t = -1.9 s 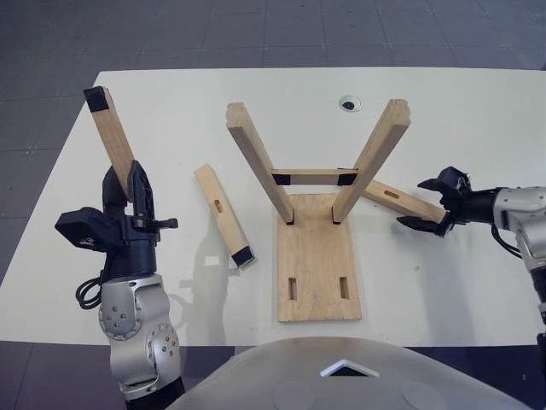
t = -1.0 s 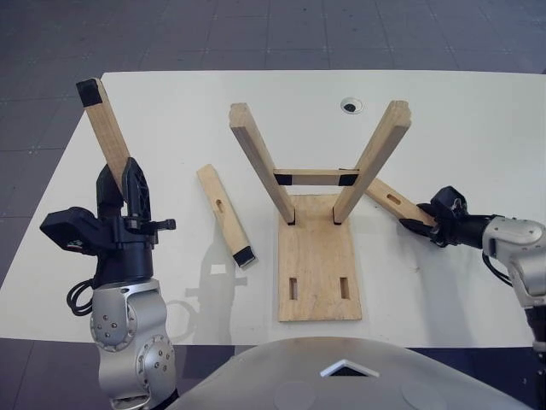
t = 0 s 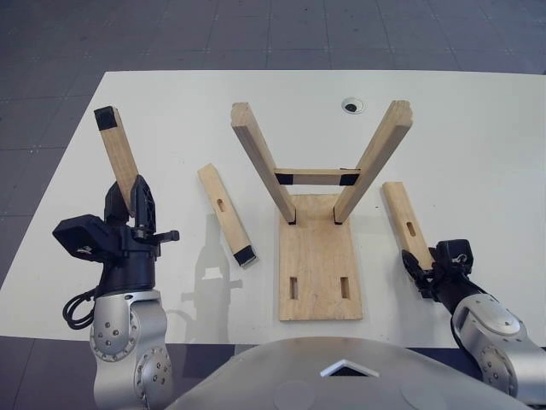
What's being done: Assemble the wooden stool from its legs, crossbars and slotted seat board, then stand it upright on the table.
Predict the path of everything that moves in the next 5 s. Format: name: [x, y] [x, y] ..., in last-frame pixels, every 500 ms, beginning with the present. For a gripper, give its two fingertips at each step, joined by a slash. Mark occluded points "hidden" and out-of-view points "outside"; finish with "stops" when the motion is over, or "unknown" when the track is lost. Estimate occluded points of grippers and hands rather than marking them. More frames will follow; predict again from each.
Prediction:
short wooden crossbar with black tape: [120, 161] [132, 162] [130, 154] [180, 120] [276, 159] [287, 175] [287, 177] [287, 176] [361, 162] [435, 152] [432, 170]
left gripper: [118, 179]/[139, 175] [129, 179]/[149, 176] [128, 173]/[149, 168] [165, 153]/[200, 161] [246, 181]/[275, 196] [258, 195]/[286, 210] [257, 196]/[284, 214] [259, 196]/[287, 213] [252, 196]/[289, 217] [240, 198]/[285, 221] [222, 199]/[266, 215]
right gripper: [403, 250]/[427, 247] [409, 240]/[462, 225] [449, 102]/[507, 79] [322, 215]/[357, 145] [247, 205]/[295, 141] [236, 195]/[272, 150] [243, 178]/[256, 163] [246, 173]/[254, 165] [322, 155]/[331, 148] [400, 142]/[410, 135] [406, 159]/[416, 154]

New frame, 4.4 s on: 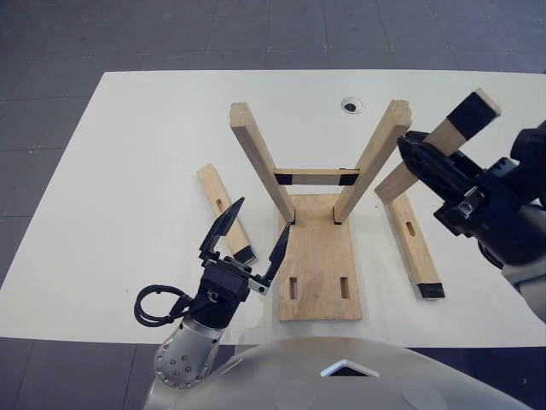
short wooden crossbar with black tape: [435, 149] [433, 167] [431, 185] [428, 203] [423, 205] [423, 212] [423, 206] [424, 196] [433, 184] [421, 185] [416, 191]
slotted wooden stool leg: [413, 239] [413, 239] [413, 239] [413, 239] [412, 236] [409, 235] [409, 229] [410, 222] [418, 210] [411, 214] [407, 218]
left gripper: [244, 197]/[289, 222] [226, 198]/[270, 216] [208, 200]/[251, 210] [189, 201]/[231, 204] stops
right gripper: [398, 138]/[409, 132] [404, 156]/[415, 151] [410, 173]/[422, 170] [416, 190]/[428, 189] [413, 193]/[425, 192] [413, 197]/[425, 196] [413, 190]/[425, 189] [414, 182]/[426, 181] [424, 169]/[436, 169] [415, 171]/[426, 171] [404, 192]/[417, 193]

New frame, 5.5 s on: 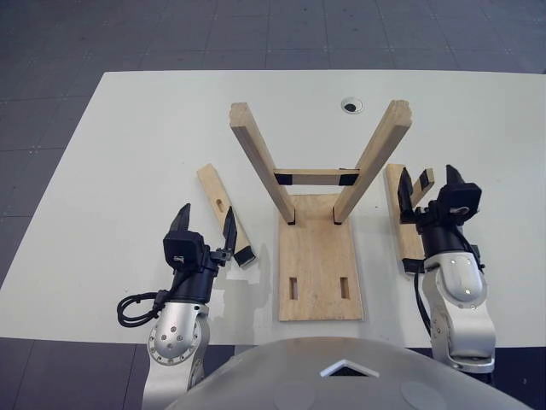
short wooden crossbar with black tape: [418, 191] [418, 191] [418, 191] [419, 195] [422, 197] [420, 197] [419, 197] [418, 197] [419, 193] [471, 169] [502, 141]
slotted wooden stool leg: [405, 219] [405, 219] [405, 219] [405, 219] [405, 219] [405, 219] [405, 219] [405, 219] [404, 210] [446, 184] [443, 146]
left gripper: [189, 203]/[231, 206] [194, 200]/[235, 204] [195, 199]/[236, 203] [194, 200]/[236, 203] [194, 199]/[236, 202] [197, 197]/[238, 200] [187, 196]/[229, 199] [183, 197]/[226, 200] [186, 200]/[229, 202] [188, 199]/[230, 202] [214, 203]/[241, 222]
right gripper: [404, 167]/[448, 165] [419, 107]/[468, 107] [441, 46]/[505, 48] [416, 108]/[469, 109] [430, 118]/[480, 122] [484, 73]/[535, 77] [433, 184]/[477, 177] [393, 245]/[431, 238] [392, 231]/[418, 230] [433, 209]/[462, 210] [436, 205]/[465, 194]

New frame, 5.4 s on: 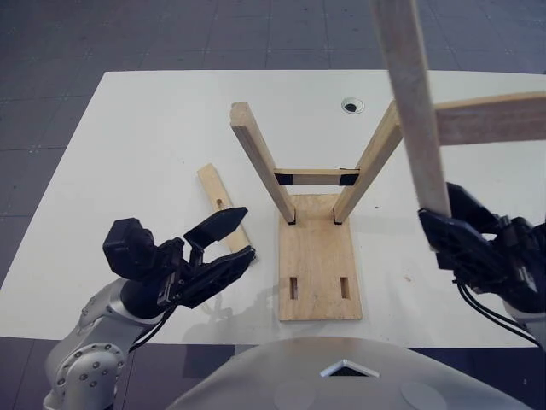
short wooden crossbar with black tape: [515, 117] [424, 165] [362, 205] [342, 217] [337, 220] [329, 228] [317, 240] [319, 258] [323, 273] [319, 275] [317, 272]
slotted wooden stool leg: [417, 109] [308, 164] [244, 210] [226, 220] [223, 217] [222, 221] [223, 233] [230, 252] [238, 268] stops
left gripper: [247, 209]/[255, 249] [289, 220]/[313, 268] [312, 241]/[339, 274] [314, 246]/[332, 268] [307, 240]/[322, 264] [298, 238]/[314, 263] [291, 235]/[303, 268] [297, 248]/[304, 281] [303, 259]/[306, 292] [301, 262]/[303, 293] [299, 261]/[303, 291]
right gripper: [419, 211]/[445, 183] [348, 254]/[365, 221] [306, 292]/[317, 252] [293, 301]/[304, 263] [294, 291]/[306, 257] [301, 281]/[312, 248] [328, 262]/[332, 216] [353, 251]/[362, 209] [373, 240]/[386, 203] stops

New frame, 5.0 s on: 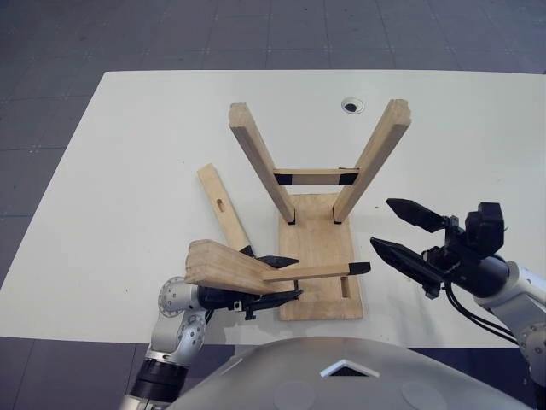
short wooden crossbar with black tape: [317, 272] [327, 290] [332, 271] [335, 258] [335, 255] [335, 252] [341, 247] [350, 256] [352, 264] stops
slotted wooden stool leg: [241, 270] [251, 284] [259, 269] [264, 257] [264, 250] [265, 244] [272, 238] [283, 258] [287, 273] stops
slotted wooden stool leg: [225, 215] [225, 215] [228, 214] [230, 213] [230, 213] [230, 213] [230, 213] [230, 213] [235, 200] [257, 213] [262, 217]
stool seat board with two joined legs: [318, 218] [329, 227] [329, 207] [330, 196] [332, 196] [335, 196] [339, 191] stops
left gripper: [299, 261]/[303, 291] [310, 275]/[311, 307] [313, 257]/[316, 287] [316, 246]/[319, 275] [317, 243]/[319, 272] [318, 241]/[319, 269] [323, 236]/[325, 264] [316, 244]/[321, 277] [294, 255]/[301, 295] [273, 242]/[282, 298] [229, 216]/[248, 323]
right gripper: [370, 238]/[386, 201] [374, 231]/[390, 196] [376, 230]/[392, 194] [380, 227]/[395, 192] [384, 222]/[401, 190] [389, 216]/[406, 187] [391, 214]/[409, 186] [391, 211]/[409, 184] [393, 207]/[411, 181] [401, 200]/[419, 177] [409, 189]/[428, 172]

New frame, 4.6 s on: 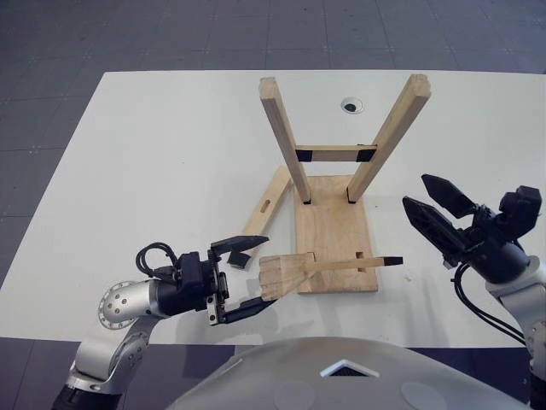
left gripper: [269, 238]/[278, 298] [219, 210]/[241, 330] [334, 153]/[374, 305] [450, 96]/[508, 279] [450, 157]/[494, 318] [384, 142]/[434, 282] [314, 97]/[376, 235] [269, 156]/[319, 232] [223, 215]/[261, 229] [228, 220]/[258, 231] [233, 224]/[256, 234]
right gripper: [403, 198]/[421, 176] [410, 186]/[430, 171] [407, 183]/[427, 169] [404, 180]/[424, 167] [404, 184]/[424, 170] [403, 185]/[422, 170] [404, 184]/[424, 170] [408, 180]/[431, 168] [413, 176]/[438, 167] [411, 175]/[435, 166] [409, 174]/[433, 165]

